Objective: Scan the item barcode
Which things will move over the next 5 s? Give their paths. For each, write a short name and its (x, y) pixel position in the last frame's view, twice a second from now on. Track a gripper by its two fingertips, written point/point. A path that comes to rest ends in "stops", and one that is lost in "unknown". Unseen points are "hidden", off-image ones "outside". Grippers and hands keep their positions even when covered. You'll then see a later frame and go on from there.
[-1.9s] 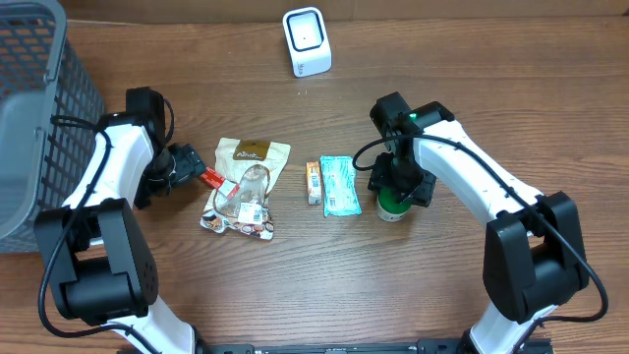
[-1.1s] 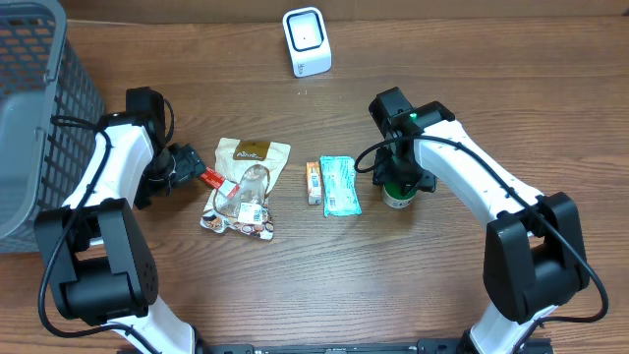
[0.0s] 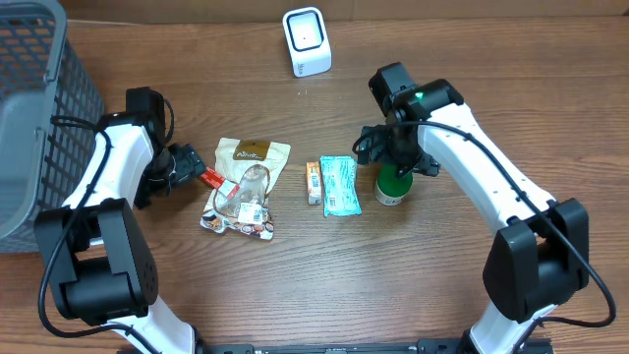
small jar with green lid: (393, 185) (393, 185) (393, 185) (392, 185) (391, 186) (391, 186) (391, 186) (391, 186) (393, 178) (377, 126) (362, 74)
robot's right gripper: (369, 161)/(417, 168) (373, 169)/(420, 179) (369, 180)/(414, 190) (369, 187)/(410, 197) (369, 185)/(409, 195) (375, 186)/(407, 193) (373, 185)/(410, 193) (378, 186)/(405, 192) (379, 175)/(407, 181) (367, 117)/(398, 126) (348, 73)/(378, 82)

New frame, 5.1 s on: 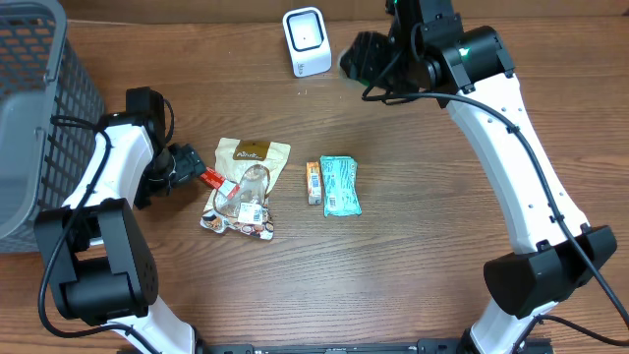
small jar with green lid: (359, 64) (350, 9) (335, 4) (325, 1) hidden (322, 9) (322, 3) (358, 41) (418, 108) (464, 159) (473, 169)
robot's right gripper: (345, 62)/(375, 71) (339, 4)/(367, 12) (314, 13)/(338, 17) outside/(335, 2) outside (310, 22)/(333, 22) (304, 18)/(326, 17) outside (405, 108)/(435, 113) (450, 155)/(477, 165) (455, 164)/(488, 179)

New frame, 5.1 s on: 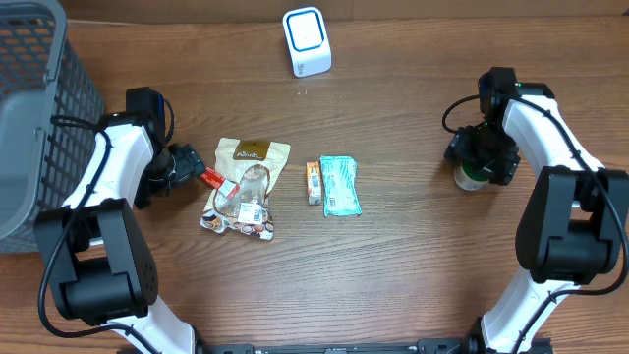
robot's right gripper: (453, 163)/(491, 180) (452, 133)/(495, 155) (435, 132)/(478, 156) (392, 150)/(422, 159) (304, 157)/(311, 156) (293, 165)/(293, 165) (303, 166)/(306, 165) (322, 165)/(327, 163) (329, 166)/(335, 165) (331, 168)/(336, 167) (333, 177)/(339, 176)

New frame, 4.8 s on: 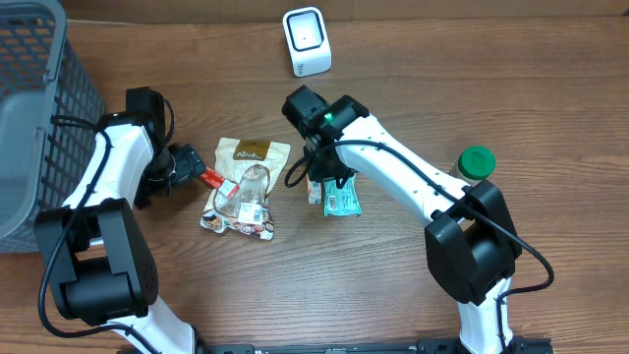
small orange tissue pack: (313, 183) (313, 183) (313, 183) (313, 183) (313, 183) (311, 183) (303, 185) (293, 188) stops
robot's right gripper: (333, 172)/(339, 171) (329, 177)/(335, 175) (326, 178)/(334, 176) (323, 179)/(332, 177) (323, 178)/(332, 176) (325, 181)/(334, 180) (314, 181)/(324, 180) (312, 180)/(322, 179) (306, 177)/(318, 176) stops

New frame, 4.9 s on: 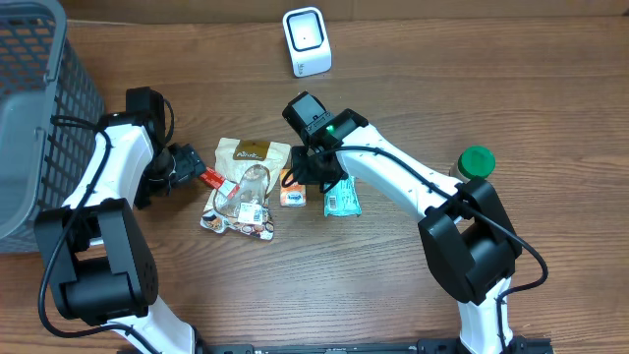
small orange tissue pack: (293, 188) (293, 188) (293, 188) (293, 188) (294, 178) (298, 148) (312, 61) (328, 6) hidden (307, 22) (306, 23)
robot's right gripper: (304, 177)/(316, 176) (299, 178)/(314, 177) (303, 186)/(317, 185) (299, 183)/(313, 182) (301, 190)/(301, 190) (308, 150)/(309, 150) (330, 49)/(330, 49) outside (305, 8)/(305, 8) (309, 22)/(309, 22) (310, 26)/(310, 26)

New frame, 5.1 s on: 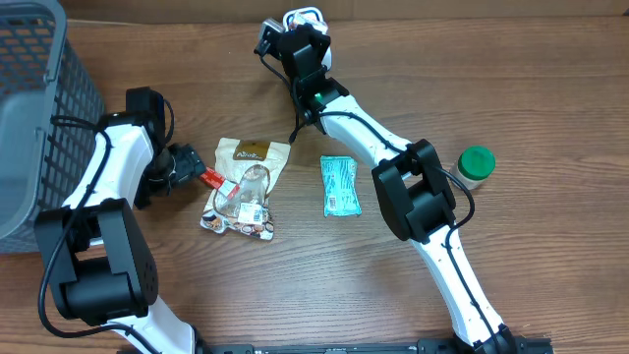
small jar with green lid: (472, 168) (472, 168) (472, 168) (472, 168) (475, 169) (481, 171) (487, 172) stops
small orange tissue pack: (306, 24) (314, 12) hidden (410, 158) (417, 159) (429, 159) (441, 160) (447, 159) stops
teal wipes packet: (340, 186) (340, 186) (340, 186) (340, 186) (340, 186) (340, 186) (340, 186) (340, 186) (339, 186) (335, 187) (327, 187)
robot's right gripper: (310, 30)/(310, 30) (316, 14)/(316, 14) (339, 18)/(339, 18) (403, 122)/(403, 122) (431, 167)/(432, 167) (457, 164)/(457, 164) (450, 157)/(474, 158) (438, 145)/(464, 147) (388, 171)/(403, 173) (344, 212)/(359, 213) (340, 208)/(354, 210)

